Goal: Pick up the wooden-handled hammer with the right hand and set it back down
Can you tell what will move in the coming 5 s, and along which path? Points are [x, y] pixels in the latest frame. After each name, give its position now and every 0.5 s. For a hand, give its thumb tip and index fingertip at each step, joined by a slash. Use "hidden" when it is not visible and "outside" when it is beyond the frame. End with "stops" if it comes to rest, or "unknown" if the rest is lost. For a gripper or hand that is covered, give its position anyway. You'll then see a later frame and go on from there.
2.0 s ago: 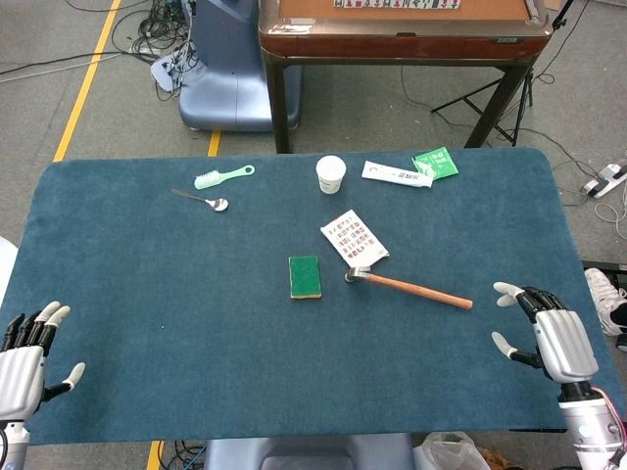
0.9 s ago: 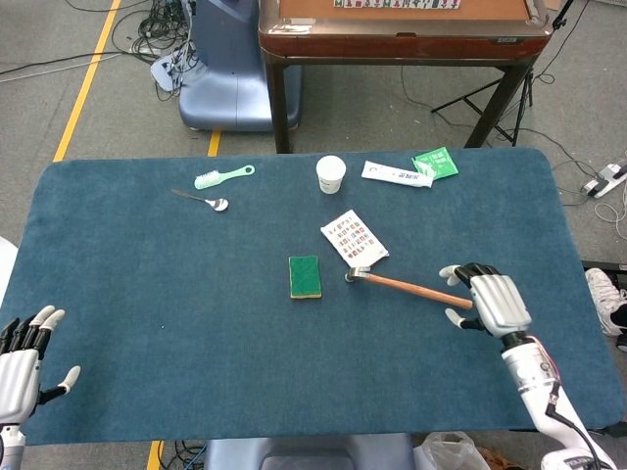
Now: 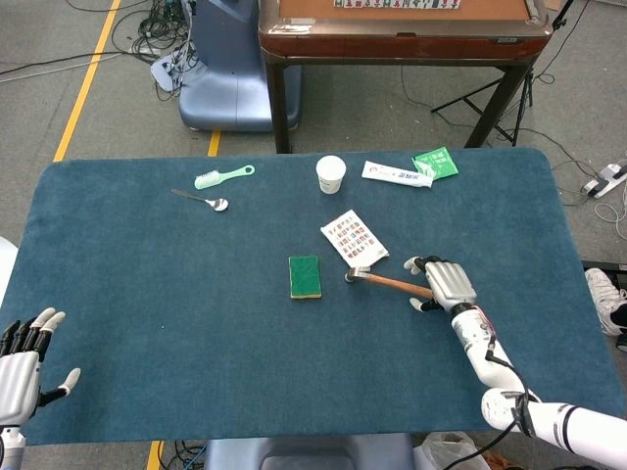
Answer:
wooden-handled hammer: [407, 288] [407, 288] [407, 288] [407, 288] [407, 288] [407, 287] [407, 285] [408, 280] [409, 272] [413, 260] [411, 250]
right robot hand: [411, 300]/[405, 265] [398, 296]/[392, 265] [393, 293]/[386, 267] [390, 291]/[383, 270] [389, 289]/[382, 274] [389, 287]/[381, 275] [390, 285]/[383, 274] [390, 281]/[382, 270] [391, 272]/[383, 261] [393, 259]/[385, 247] [390, 249]/[381, 238]

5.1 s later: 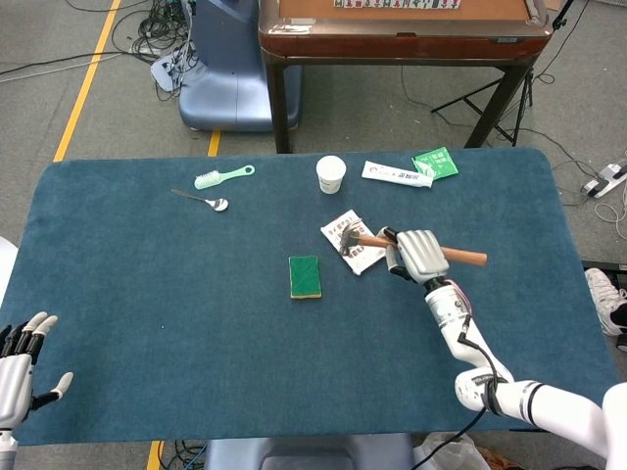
wooden-handled hammer: [410, 248] [389, 251] [374, 257] [364, 260] [362, 254] [364, 258] [366, 254] [383, 253] [372, 262] [361, 267] [389, 251]
left robot hand: [71, 374]/[56, 317] [66, 375]/[50, 319] [62, 378]/[45, 322] [60, 380]/[43, 325] [63, 379]/[46, 323] [65, 381]/[48, 325] [64, 380]/[48, 324] [70, 378]/[54, 321] [73, 377]/[59, 321] [66, 381]/[50, 325] [72, 377]/[57, 320]
right robot hand: [389, 248]/[379, 236] [366, 256]/[357, 244] [353, 262]/[342, 251] [342, 266]/[331, 254] [340, 261]/[329, 250] [342, 266]/[331, 254] [344, 261]/[334, 249] [366, 254]/[361, 241] [353, 266]/[342, 255] [341, 273]/[329, 261] [372, 255]/[364, 241]

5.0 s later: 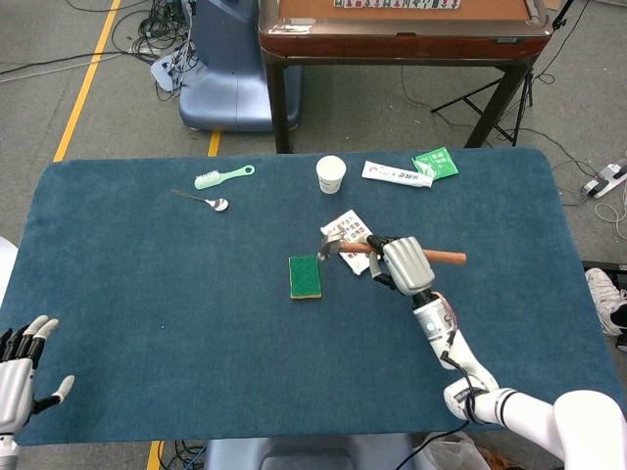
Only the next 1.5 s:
wooden-handled hammer: [389, 251] [391, 270] [392, 288] [393, 297]
right robot hand: [372, 255]/[364, 241] [372, 274]/[363, 261] [376, 290]/[369, 252] [408, 296]/[404, 242]

